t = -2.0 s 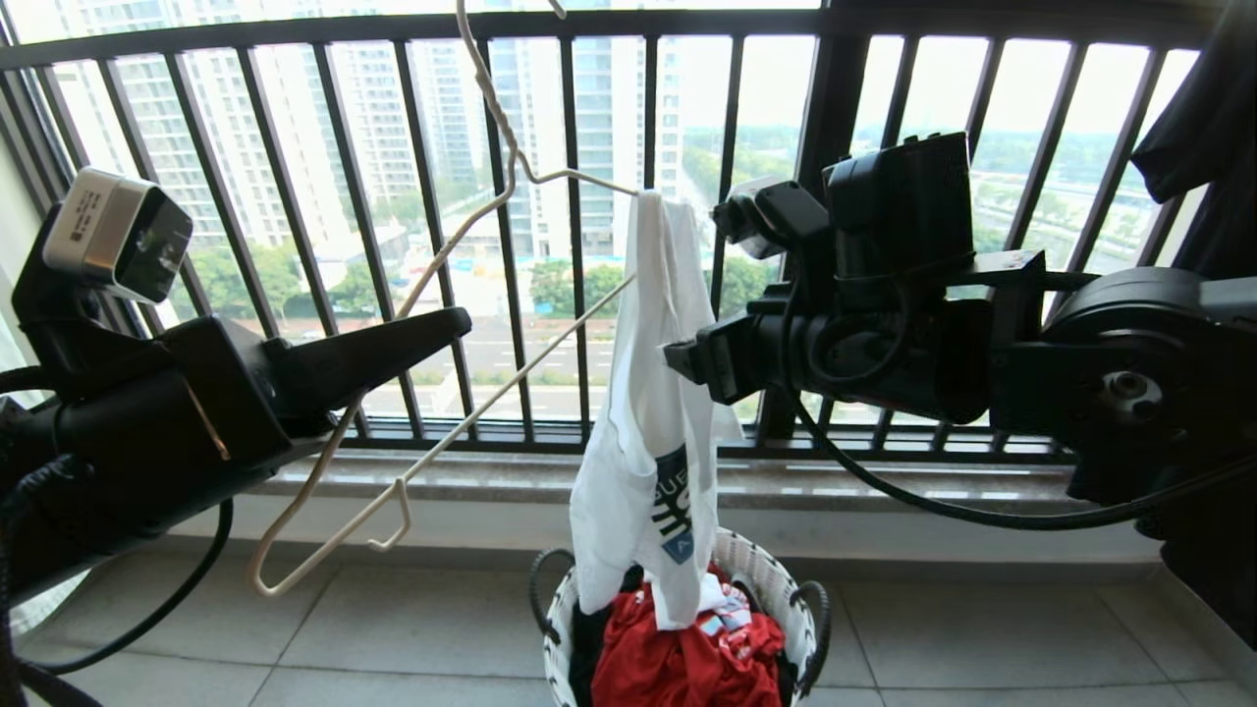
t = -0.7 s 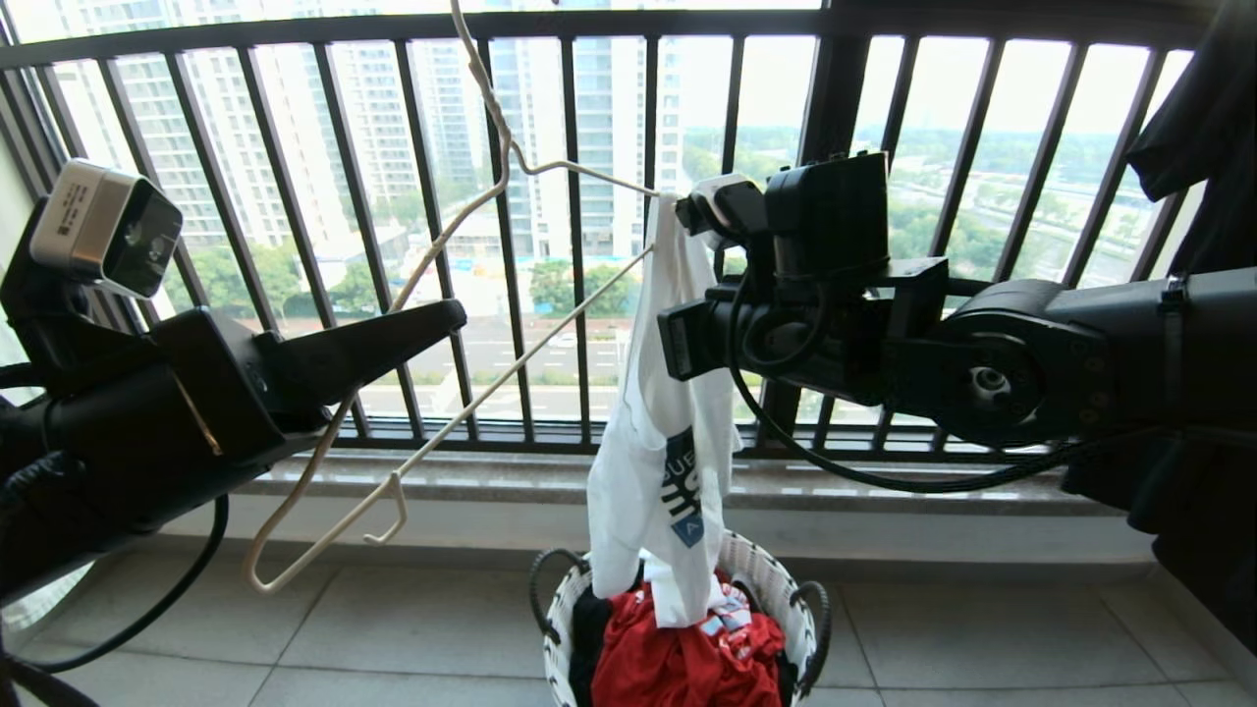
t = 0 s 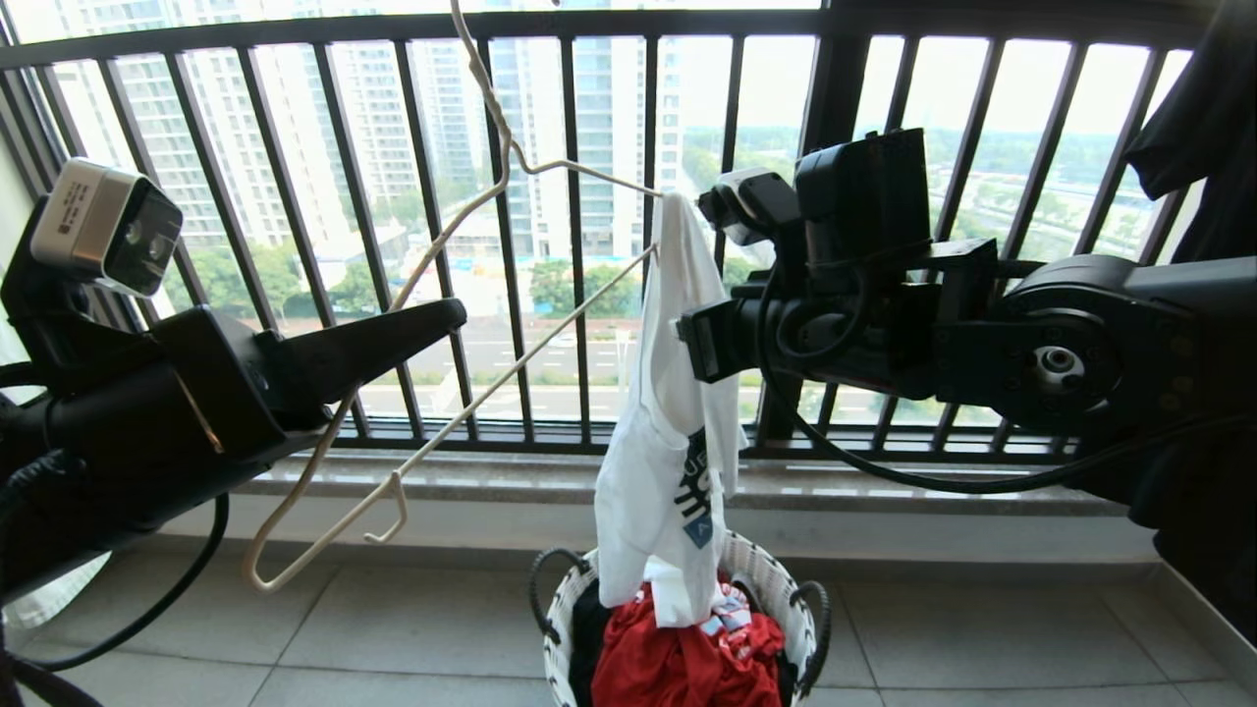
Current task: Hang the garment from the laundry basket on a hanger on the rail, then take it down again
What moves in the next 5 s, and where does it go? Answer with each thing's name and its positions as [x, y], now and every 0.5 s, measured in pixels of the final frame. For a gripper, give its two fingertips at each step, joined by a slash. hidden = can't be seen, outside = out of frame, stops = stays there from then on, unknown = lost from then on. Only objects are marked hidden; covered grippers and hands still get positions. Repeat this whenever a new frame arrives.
beige wire hanger: [469, 295] [466, 289] [461, 281] [459, 275] [469, 280] [489, 299] [518, 323] [539, 337] [546, 355] [550, 360] [531, 320]
white printed T-shirt: [668, 424] [668, 422] [668, 415] [669, 408] [678, 405] [688, 392] [696, 383] [697, 385] [683, 401] [664, 415] [648, 427]
robot's left gripper: [454, 304]/[454, 301] [450, 300]/[450, 297] [441, 291]/[441, 288] [442, 292]/[443, 289] [448, 298]/[449, 295] [467, 319]/[468, 316] [513, 356]/[514, 354] [525, 358]/[528, 356] [544, 380]/[547, 378] [553, 381]/[556, 380] [534, 339]/[538, 336]
robot's right gripper: [679, 330]/[713, 318] [643, 315]/[713, 293] [676, 306]/[687, 303] [698, 283]/[700, 283] [731, 239]/[732, 239] [745, 185]/[747, 184] [734, 171]/[736, 170] [743, 162]/[745, 162] [669, 164]/[671, 163] [627, 179]/[629, 178] [638, 204]/[640, 203]

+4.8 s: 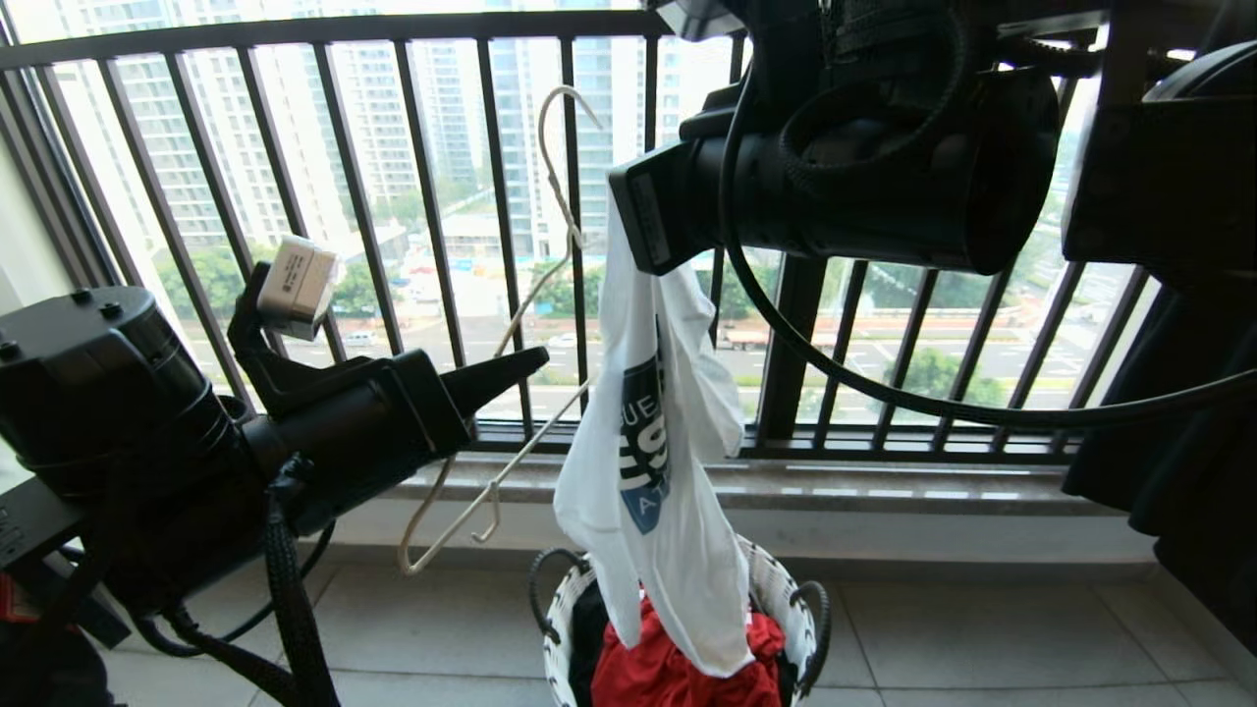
beige wire hanger: [540, 338] [516, 294] [494, 256] [495, 281] [499, 316] [505, 350] [513, 377] [501, 363] [489, 349] [488, 350] [499, 367]
white printed T-shirt: [654, 424] [639, 432] [626, 418] [651, 427] [682, 438] [707, 448] [706, 452] [702, 453] [698, 455] [692, 456] [685, 456]
robot's left gripper: [539, 352]/[542, 350] [507, 305]/[510, 301] [475, 270]/[477, 266] [465, 261]/[468, 257] [486, 308]/[489, 304] [490, 357]/[495, 354] [509, 384]/[512, 382] [493, 370]/[497, 368] [465, 344]/[468, 341] [473, 352]/[477, 349] [493, 375]/[496, 372]
robot's right gripper: [627, 193]/[629, 191] [648, 224]/[650, 223] [659, 232]/[661, 231] [720, 210]/[722, 208] [763, 199]/[765, 198] [776, 205]/[777, 204] [772, 210]/[773, 208] [767, 210]/[768, 208] [755, 219]/[757, 218] [736, 219]/[738, 218] [720, 224]/[722, 223]

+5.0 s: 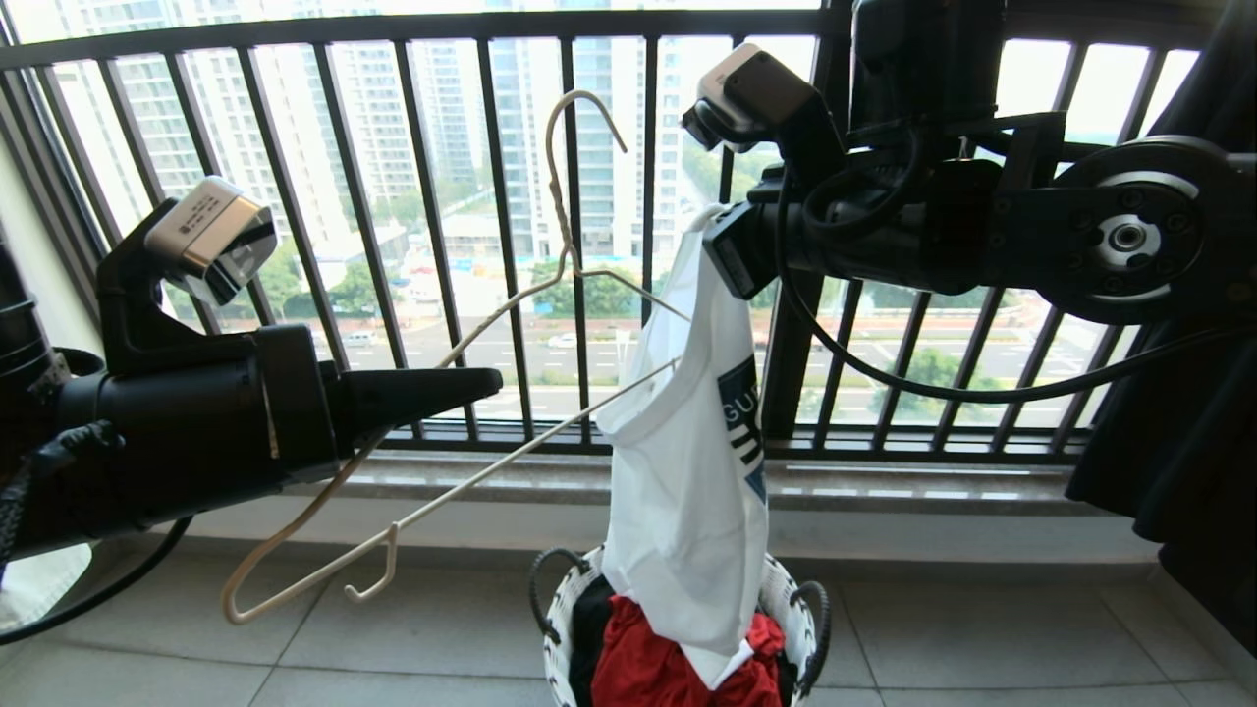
beige wire hanger: [499, 367] [501, 368] [505, 346] [508, 331] [500, 297] [497, 277] [492, 261] [485, 254] [449, 227] [429, 244] [451, 316]
white printed T-shirt: [685, 456] [668, 455] [650, 452] [638, 443] [621, 434] [607, 433] [591, 441] [586, 443] [573, 430] [570, 432] [619, 474]
robot's left gripper: [493, 375]/[496, 372] [495, 377]/[498, 374] [502, 356]/[505, 353] [505, 344]/[508, 340] [495, 309]/[497, 304] [489, 297]/[491, 292] [481, 276]/[484, 270] [473, 269]/[475, 263] [426, 229]/[427, 223] [416, 233]/[415, 226] [432, 321]/[429, 316]
robot's right gripper: [720, 224]/[722, 223] [680, 231]/[682, 230] [641, 223]/[643, 221] [597, 198]/[599, 196] [594, 199]/[596, 197] [552, 204]/[555, 202] [489, 246]/[492, 243] [475, 264]/[486, 254] [461, 290]/[550, 207] [626, 316]/[686, 262] [775, 268]/[777, 266]

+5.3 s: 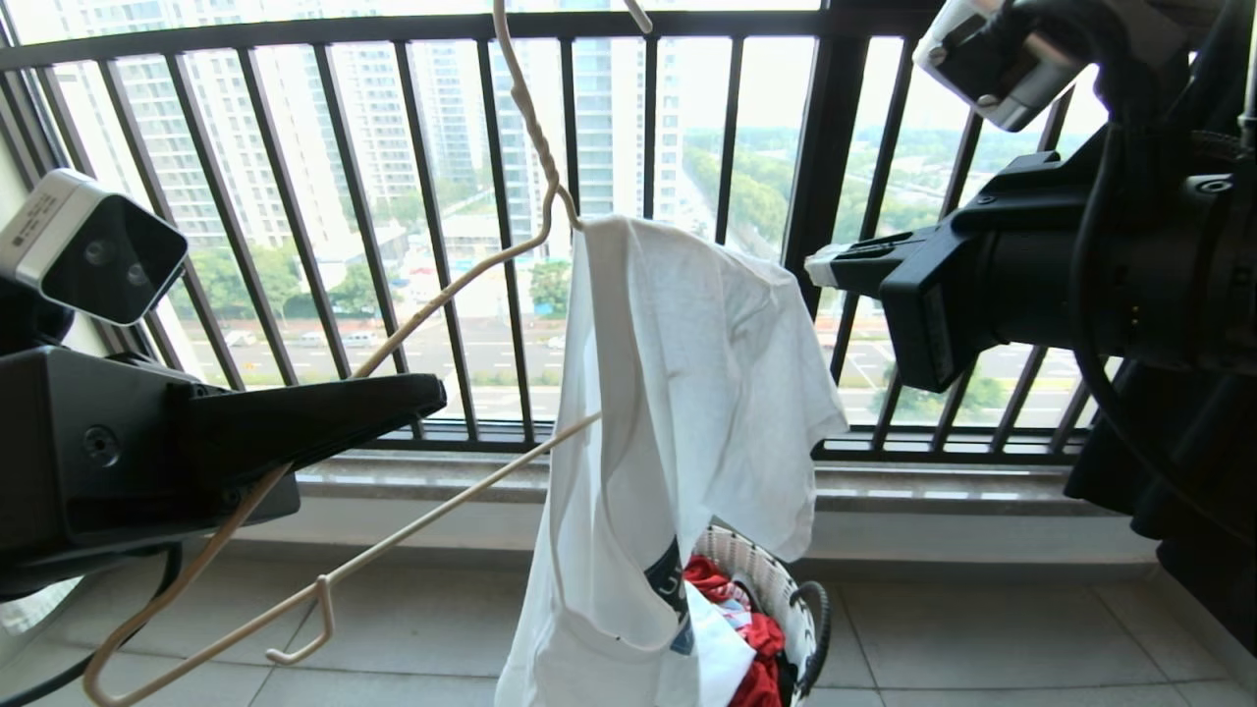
beige wire hanger: [467, 369] [486, 413] [495, 435] [503, 454] [511, 472] [516, 477] [521, 483] [527, 491] [586, 466] [641, 406] [646, 329]
white printed T-shirt: [664, 507] [695, 533] [708, 553] [720, 572] [731, 590] [737, 595] [749, 599] [769, 602] [779, 607] [783, 585] [757, 535]
robot's left gripper: [434, 379]/[429, 376] [416, 445]/[408, 444] [378, 513]/[367, 516] [365, 551]/[352, 556] [362, 542]/[349, 547] [345, 531]/[331, 537] [317, 517]/[300, 522] [326, 507]/[297, 518] [337, 423]/[199, 451] [217, 252]/[97, 189] [135, 216]/[126, 212]
robot's right gripper: [822, 273]/[823, 271] [829, 295]/[863, 257] [830, 398]/[848, 296] [859, 463]/[839, 312] [799, 499]/[770, 345] [717, 559]/[696, 410] [676, 508]/[673, 474] [676, 499]/[674, 468] [680, 490]/[679, 462] [672, 378]/[673, 371] [677, 324]/[679, 319]

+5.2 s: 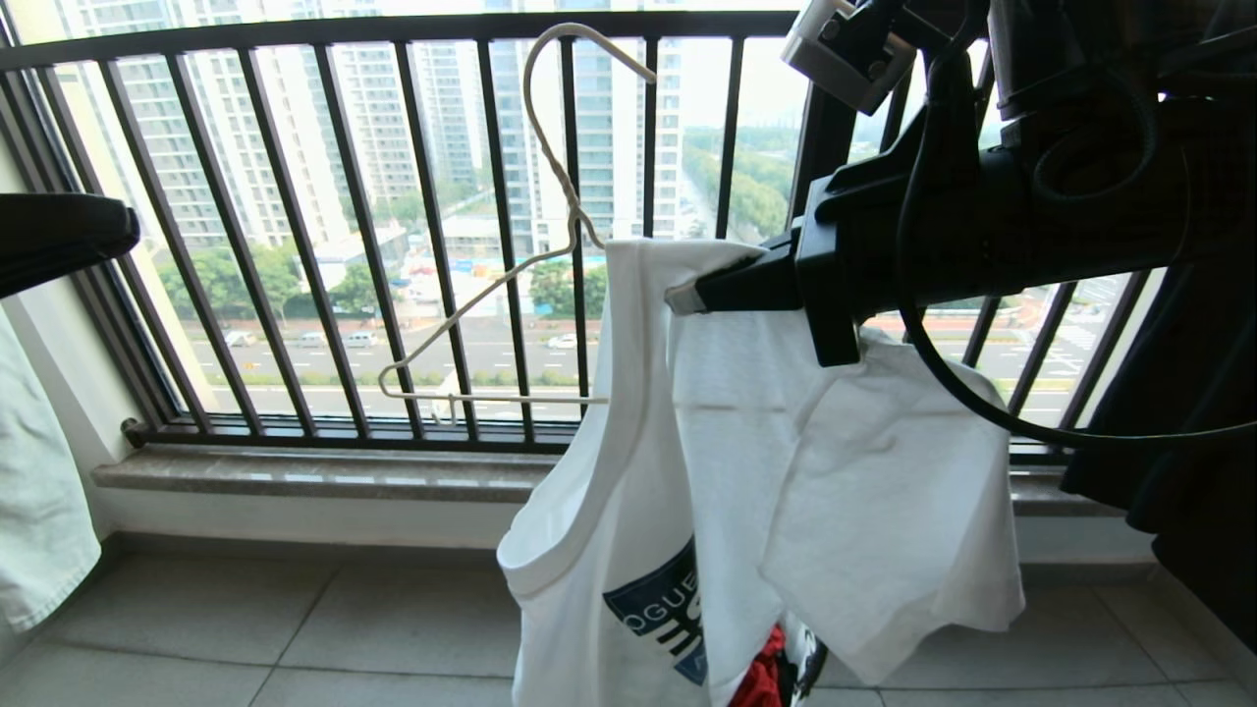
beige wire hanger: [648, 298] [644, 243] [665, 240] [674, 256] [680, 275] [687, 293] [690, 286] [692, 281] stops
white printed T-shirt: [746, 515] [732, 474] [753, 475] [759, 489] [762, 504] [766, 519] [777, 519] stops
robot's left gripper: [128, 211]/[120, 206] [306, 255]/[303, 250] [438, 328]/[438, 324] [517, 429]/[519, 427] [513, 408]/[516, 407] [526, 426]/[529, 424] [530, 439]/[533, 437] [522, 450]/[552, 436] [511, 474]/[573, 448] [513, 491]/[582, 466] [536, 472]/[540, 470]
robot's right gripper: [678, 299]/[681, 295] [674, 234]/[677, 232] [696, 235]/[700, 233] [702, 252]/[706, 250] [721, 296]/[725, 294] [721, 290]/[725, 288] [730, 278]/[734, 276] stops

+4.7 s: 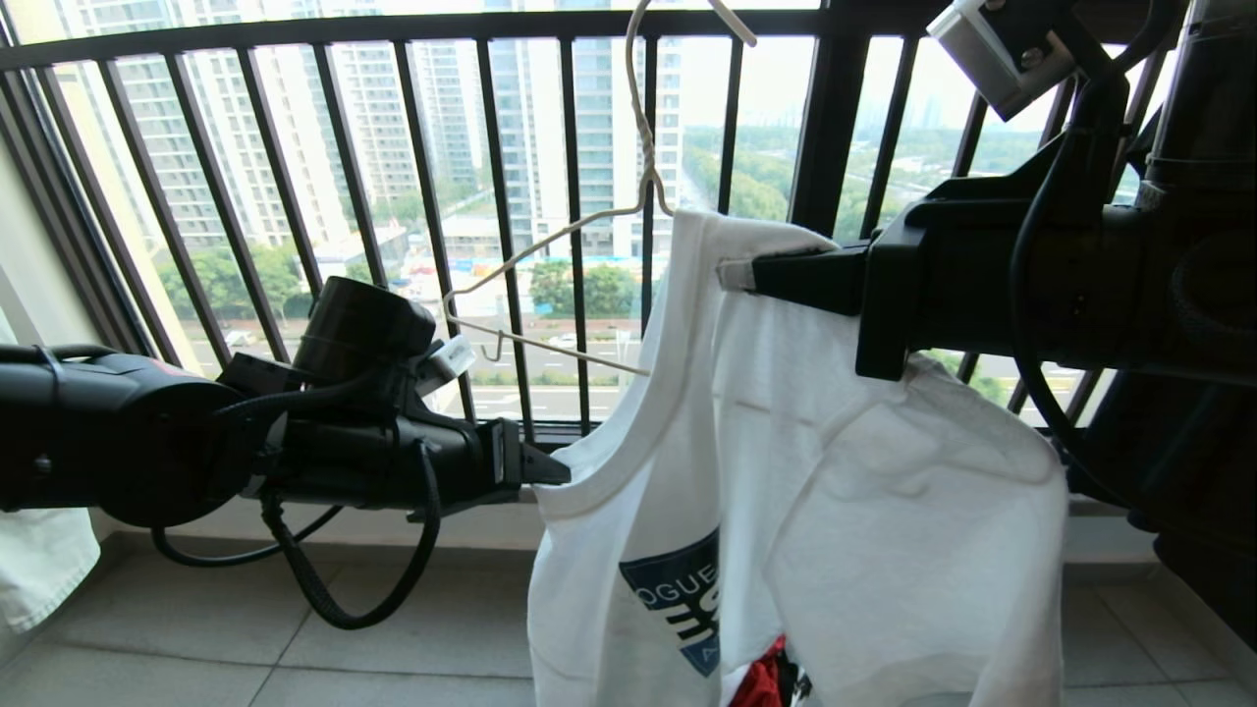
beige wire hanger: [695, 275] [694, 272] [693, 273] [699, 284] [688, 310] [669, 327] [649, 340] [633, 349] [628, 334] [606, 304] [593, 326]
white printed T-shirt: [788, 515] [777, 510] [768, 507] [771, 513] [753, 526] [722, 527] [690, 522] [665, 515] [659, 497] [631, 481] [625, 488]
robot's left gripper: [519, 489]/[571, 471] [520, 455]/[523, 454] [480, 431]/[483, 430] [461, 423]/[463, 421] [438, 407]/[441, 405] [423, 391]/[426, 390] [427, 370]/[430, 369] [442, 291]/[445, 289] [495, 249]/[498, 248] [530, 231]/[533, 230] [532, 229]/[536, 227]
robot's right gripper: [732, 276]/[735, 274] [732, 281]/[736, 278] [738, 271]/[742, 268] [741, 275]/[745, 272] [732, 301]/[735, 298] [709, 349]/[713, 345] [684, 377]/[687, 373] [671, 342]/[675, 339] [664, 337]/[667, 335] [635, 300]/[638, 300] [628, 320]/[631, 319]

